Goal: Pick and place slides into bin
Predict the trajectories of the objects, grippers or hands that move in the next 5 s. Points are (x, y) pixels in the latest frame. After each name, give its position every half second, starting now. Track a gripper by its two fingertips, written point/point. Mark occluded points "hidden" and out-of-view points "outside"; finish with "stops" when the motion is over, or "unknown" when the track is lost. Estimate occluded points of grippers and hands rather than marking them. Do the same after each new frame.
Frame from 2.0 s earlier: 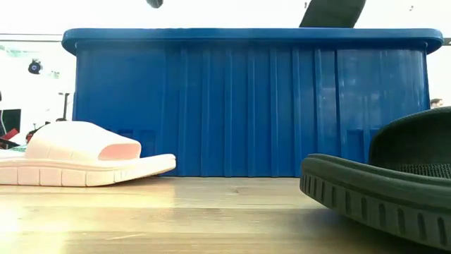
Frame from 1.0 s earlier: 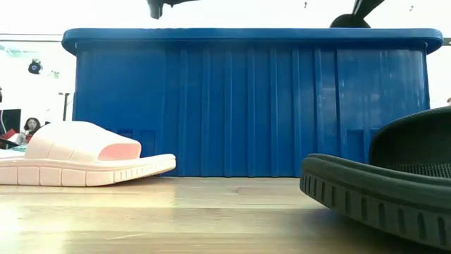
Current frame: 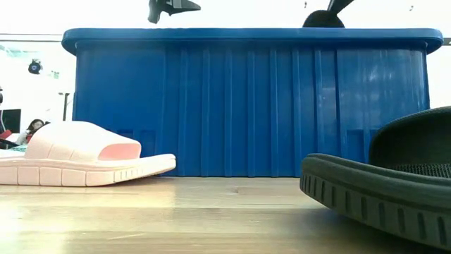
right gripper: (325, 17)/(330, 19) (298, 42)/(304, 43) (286, 63)/(292, 64) (277, 83)/(282, 85) (267, 104)/(272, 105) (259, 116)/(264, 118) (254, 131)/(262, 132) (254, 137)/(267, 139) (254, 141)/(273, 143) (275, 109)/(296, 111) (326, 35)/(333, 32)

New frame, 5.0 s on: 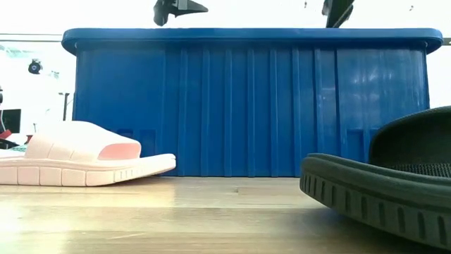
left gripper: (209, 11)/(206, 9) outside outside outside outside outside (106, 58)/(99, 57) (127, 107)/(107, 107) (125, 132)/(102, 132) (121, 143)/(98, 143) (117, 148)/(96, 148)

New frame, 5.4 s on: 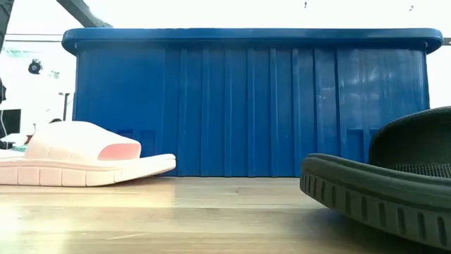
green slide sandal: (46, 151) (46, 151) (46, 151) (46, 151) (42, 150) (41, 150) (42, 151) (39, 150) (42, 150) (42, 149) (31, 140)
left gripper: (113, 152)/(95, 152) (113, 146)/(98, 146) (116, 128)/(96, 128) (108, 132)/(87, 132) (104, 144)/(84, 144) (104, 151)/(85, 151) (104, 152)/(87, 152) (98, 153)/(85, 153) (97, 154)/(85, 154) (93, 154)/(85, 154) (86, 152)/(79, 152)

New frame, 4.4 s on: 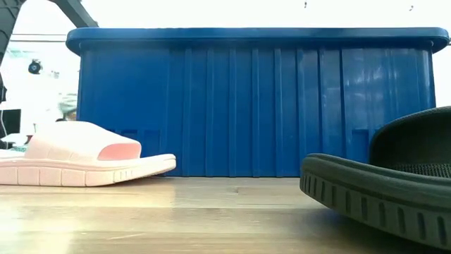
green slide sandal: (44, 151) (30, 140) (33, 139) (35, 138) (41, 141) (36, 144) (28, 147) (28, 144) (35, 144) (40, 145) (44, 140)
left gripper: (95, 154)/(86, 154) (86, 152)/(79, 152) (85, 151)/(78, 151) (85, 150)/(78, 150) (84, 151)/(72, 151) (88, 146)/(72, 144) (86, 140)/(66, 138) (73, 147)/(54, 147) (62, 155)/(50, 155) (58, 157)/(50, 157) (65, 147)/(59, 147)

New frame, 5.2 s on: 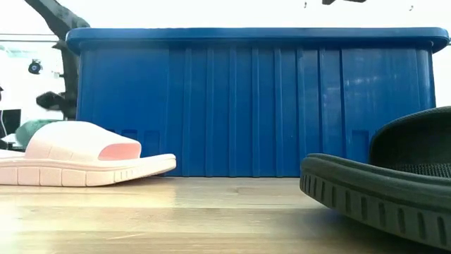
green slide sandal: (46, 138) (88, 72) (130, 17) (175, 1) (218, 17) (254, 25) hidden hidden hidden hidden hidden
left gripper: (69, 141)/(63, 141) outside outside outside outside (250, 16)/(244, 15) (249, 71)/(243, 73) (242, 91)/(237, 93) (234, 109)/(229, 111) (232, 119)/(226, 122) (230, 128)/(224, 130)

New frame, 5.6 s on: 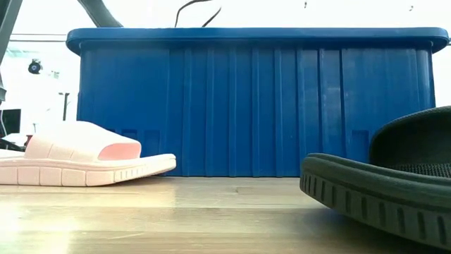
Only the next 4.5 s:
left gripper: (229, 138)/(222, 140) (231, 140)/(220, 142) (233, 143)/(218, 145) (233, 143)/(216, 145) (233, 145)/(215, 147) (231, 146)/(214, 148) (222, 148)/(204, 150) (201, 150)/(183, 151) (204, 141)/(187, 143) (213, 115)/(196, 117)

